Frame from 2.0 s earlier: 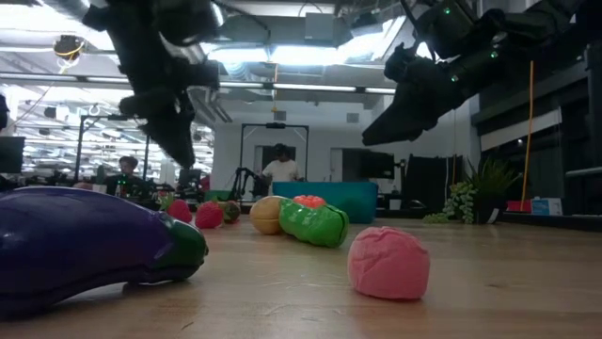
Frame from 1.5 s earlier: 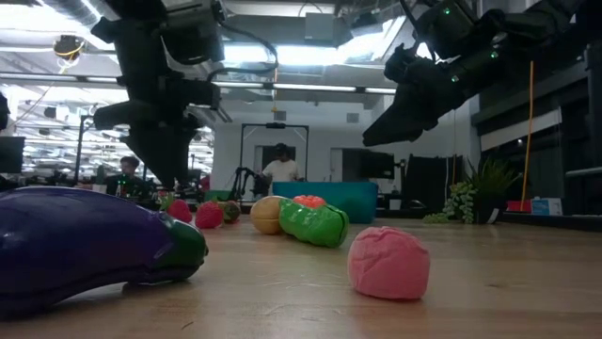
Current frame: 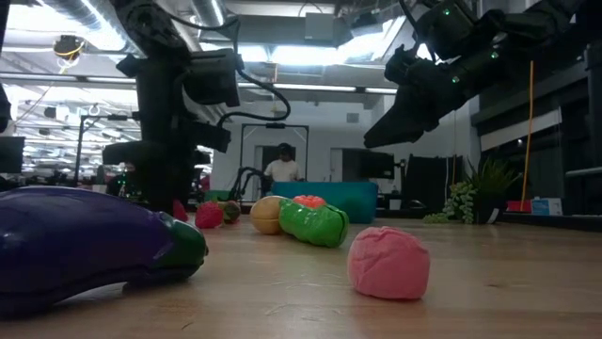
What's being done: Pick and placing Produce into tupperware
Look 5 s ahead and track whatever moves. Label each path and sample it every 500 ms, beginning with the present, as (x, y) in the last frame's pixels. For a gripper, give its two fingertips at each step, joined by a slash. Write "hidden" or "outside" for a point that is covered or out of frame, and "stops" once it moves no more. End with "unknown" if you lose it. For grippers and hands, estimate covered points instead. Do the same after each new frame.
red toy strawberry: (174, 211) (176, 203) (183, 178) (193, 111) (207, 92) (215, 78) (211, 74) (211, 76) (211, 79) stops
robot's left gripper: (178, 220)/(164, 225) (181, 210)/(171, 213) (186, 184)/(177, 185) (198, 118)/(193, 116) (215, 96)/(210, 92) (226, 81)/(221, 75) (220, 74)/(213, 68) (220, 68)/(214, 61) (223, 82)/(223, 78) (222, 85)/(218, 79) (218, 83)/(210, 77)
robot's right gripper: (365, 139)/(364, 145) (366, 141)/(365, 147) (366, 142)/(366, 148) (366, 141)/(365, 147) (364, 135)/(362, 141) (360, 125)/(357, 132) stops

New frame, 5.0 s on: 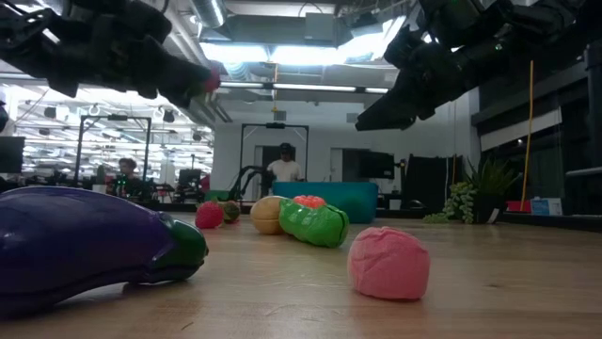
red toy strawberry: (208, 81) (246, 104) (284, 126) (323, 149) (320, 170) (315, 182) hidden hidden hidden hidden hidden
robot's left gripper: (218, 83)/(210, 77) (261, 103)/(255, 97) (305, 123)/(301, 118) (328, 150)/(326, 147) (323, 175)/(322, 172) (311, 185)/(310, 183) (308, 188)/(308, 186) (309, 191)/(308, 189) (304, 191)/(304, 190) (306, 143)/(306, 138) (270, 112)/(267, 106)
robot's right gripper: (358, 121)/(355, 128) (345, 99)/(344, 105) (357, 96)/(359, 101) (380, 83)/(380, 89) (380, 83)/(380, 89) (380, 82)/(380, 88) (380, 82)/(380, 89) (381, 85)/(381, 91) (382, 86)/(382, 92) (385, 94)/(385, 100) (385, 93)/(384, 100)

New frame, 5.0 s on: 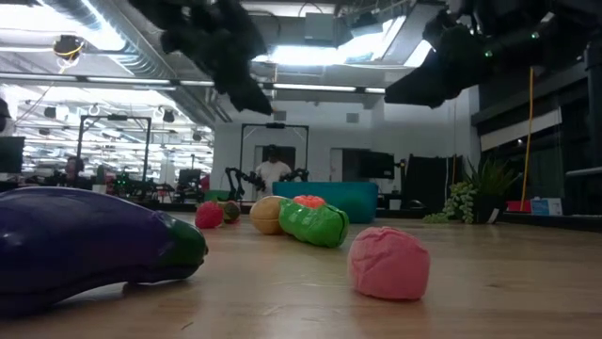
robot's left gripper: (270, 112)/(267, 106) (224, 94)/(219, 87) (193, 82)/(187, 76) (189, 84)/(181, 77) (186, 90)/(181, 85) (185, 93)/(179, 88) (183, 96)/(177, 92) stops
robot's right gripper: (385, 93)/(384, 100) (386, 94)/(386, 105) (383, 100)/(375, 110) (372, 103)/(368, 121) (351, 120)/(345, 130) (326, 166)/(319, 166) (310, 194)/(303, 189) (309, 210)/(304, 202) (308, 211)/(303, 203) (306, 222)/(302, 213) (306, 222)/(302, 214)

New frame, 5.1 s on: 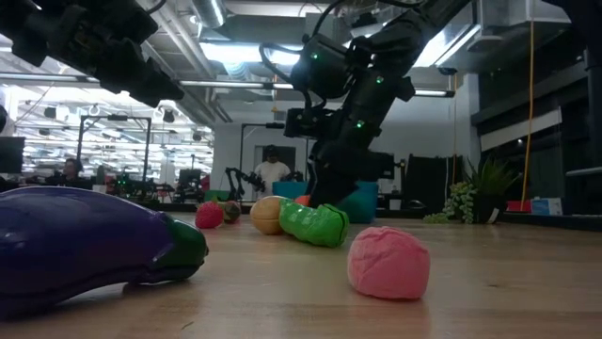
toy orange: (309, 213) (309, 211) (310, 176) (336, 132) (373, 125) (373, 103) (375, 91) (379, 93) (387, 103) (377, 124) (364, 144)
robot's right gripper: (305, 221)/(303, 215) (305, 220)/(303, 214) (303, 187)/(303, 185) (328, 132)/(329, 136) (362, 127)/(366, 132) (360, 101)/(363, 107) (364, 87)/(366, 94) (363, 84)/(368, 92) (373, 100)/(385, 104) (360, 132)/(371, 127) (355, 143)/(358, 138)

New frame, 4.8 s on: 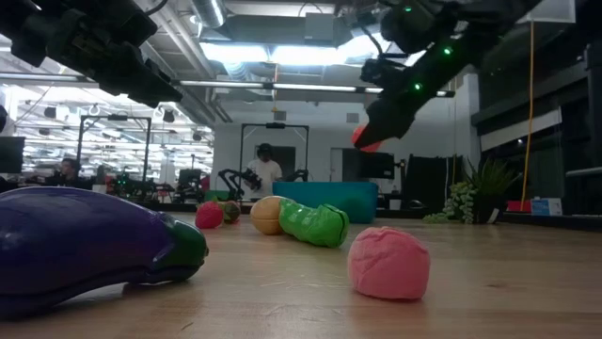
toy orange: (367, 138) (360, 152) (352, 165) (352, 179) (352, 186) (353, 189) hidden hidden hidden hidden hidden
robot's left gripper: (179, 98)/(177, 97) (178, 98)/(178, 98) (176, 103)/(175, 102) (175, 107)/(171, 105) (176, 107)/(171, 104) (176, 107)/(171, 104) (175, 106)/(172, 105) (174, 106)/(172, 105) (174, 106)/(173, 105) (175, 104)/(174, 104) (185, 88)/(183, 86)
robot's right gripper: (355, 146)/(361, 139) (354, 150)/(356, 148) (345, 168)/(348, 169) (345, 185)/(348, 186) (345, 191)/(348, 191) (347, 192)/(351, 192) (347, 192)/(352, 193) (352, 187)/(356, 188) (338, 146)/(341, 148) (353, 102)/(356, 106) (394, 75)/(394, 83)

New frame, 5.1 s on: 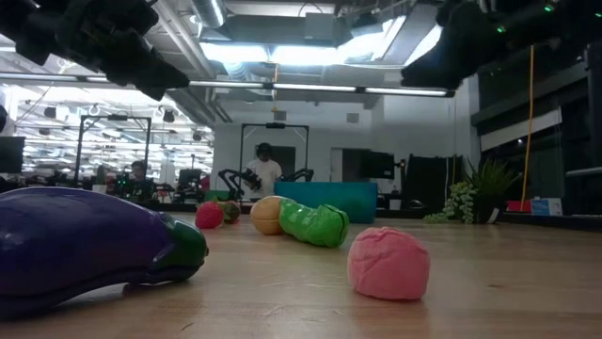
robot's left gripper: (188, 83)/(185, 82) (192, 87)/(185, 79) (201, 89)/(189, 75) (200, 100)/(187, 87) (218, 124)/(213, 113) (211, 170)/(216, 163) (206, 199)/(216, 196) (203, 200)/(212, 196) (198, 224)/(207, 225) (202, 225)/(212, 225) (207, 223)/(216, 224)
robot's right gripper: (401, 75)/(401, 84) (411, 92)/(408, 101) (411, 91)/(408, 101) (411, 92)/(408, 101) (411, 92)/(408, 102) stops

